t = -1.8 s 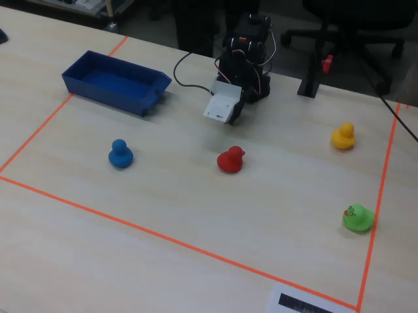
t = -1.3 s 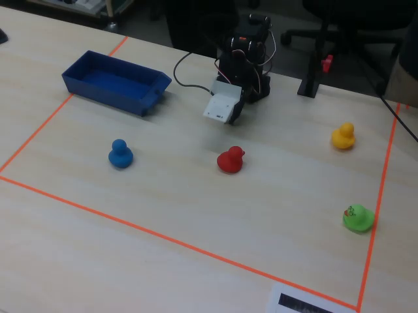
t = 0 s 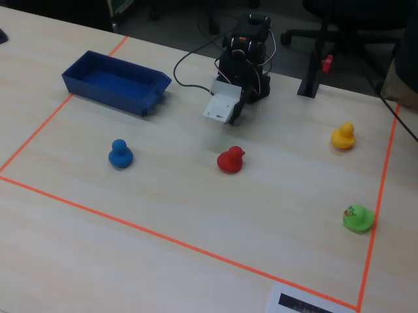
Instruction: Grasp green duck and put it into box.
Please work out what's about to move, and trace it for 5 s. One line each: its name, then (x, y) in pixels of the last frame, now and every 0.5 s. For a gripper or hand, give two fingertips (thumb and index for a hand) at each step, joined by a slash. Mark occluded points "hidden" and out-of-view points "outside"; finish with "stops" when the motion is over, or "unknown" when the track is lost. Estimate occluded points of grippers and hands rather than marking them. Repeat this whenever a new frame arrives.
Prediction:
green rubber duck: (359, 218) (359, 218) (359, 218) (359, 218) (359, 218) (359, 218) (358, 219) (356, 220) (353, 222) (350, 223) (307, 195)
gripper: (227, 125)/(227, 125) (227, 125)/(227, 125) (227, 125)/(227, 125) (234, 123)/(238, 124) (294, 146)/(319, 139) (319, 169)/(354, 155) (335, 198)/(375, 183) (332, 220)/(370, 208) (340, 230)/(371, 220) (346, 232)/(352, 229) (309, 212)/(314, 211)

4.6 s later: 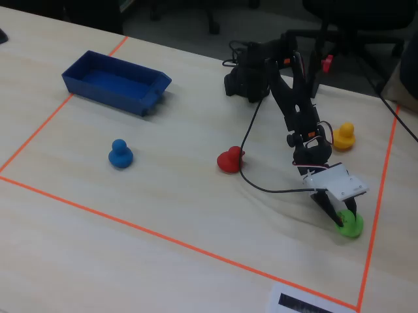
green rubber duck: (349, 223) (297, 188) (170, 116) (101, 58) (98, 47) (105, 59) (109, 66) (105, 72) stops
human hand: outside outside outside outside outside outside (5, 7)/(17, 10) (8, 14)/(19, 16) (8, 17)/(19, 17) stops
gripper: (345, 231)/(350, 230) (291, 197)/(296, 197) (163, 121)/(166, 122) (95, 43)/(93, 44) (87, 49)/(84, 50) (97, 62)/(95, 64) (112, 61)/(109, 65) (110, 58)/(104, 65) (114, 64)/(114, 64) (216, 117)/(216, 117) (225, 132)/(225, 132)

